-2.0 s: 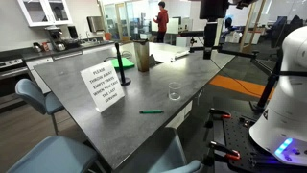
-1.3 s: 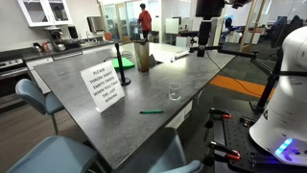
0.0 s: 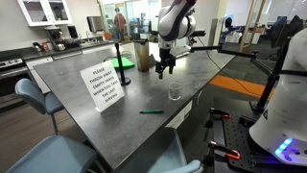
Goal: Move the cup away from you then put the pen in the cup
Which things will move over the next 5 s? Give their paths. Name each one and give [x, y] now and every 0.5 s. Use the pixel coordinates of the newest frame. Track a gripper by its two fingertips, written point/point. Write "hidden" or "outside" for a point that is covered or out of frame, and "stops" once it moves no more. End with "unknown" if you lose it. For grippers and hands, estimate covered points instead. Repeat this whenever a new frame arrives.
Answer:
clear plastic cup: [175, 91] [175, 91] [175, 91] [171, 90] [167, 89] [152, 83] [143, 83] [142, 86] [142, 88] stops
gripper: [170, 74]/[161, 79] [174, 83]/[165, 88] [173, 89]/[165, 94] [168, 91]/[166, 92] [164, 89]/[163, 89] [148, 82]/[148, 83] [140, 83]/[140, 83] [138, 86]/[138, 86] [140, 89]/[139, 89] [140, 89]/[139, 90] [143, 83]/[140, 88]

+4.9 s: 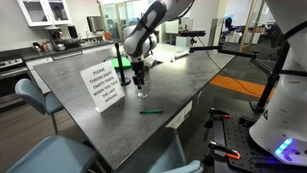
gripper: [142, 84]/[140, 89] [154, 82]/[153, 88] [161, 94]/[163, 103] [159, 99]/[161, 109] [158, 105]/[159, 112] [158, 106]/[159, 112] [158, 109]/[159, 110] [159, 108]/[159, 111] [158, 106]/[158, 112] [155, 105]/[156, 115] [154, 109]/[154, 115]

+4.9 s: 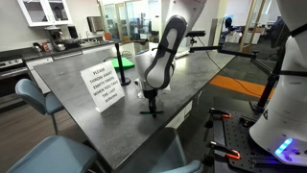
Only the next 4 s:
green pen: [152, 112] [153, 108] [154, 101] [153, 86] [150, 75] [147, 77] [143, 80] [143, 86] [143, 87]
gripper: [154, 108]/[154, 116] [153, 112]/[153, 113] [156, 100]/[156, 102] [155, 82]/[156, 83] [151, 73]/[152, 74] [147, 73]/[149, 74] [143, 77]/[144, 78] [139, 78]/[144, 83] [136, 73]/[142, 81]

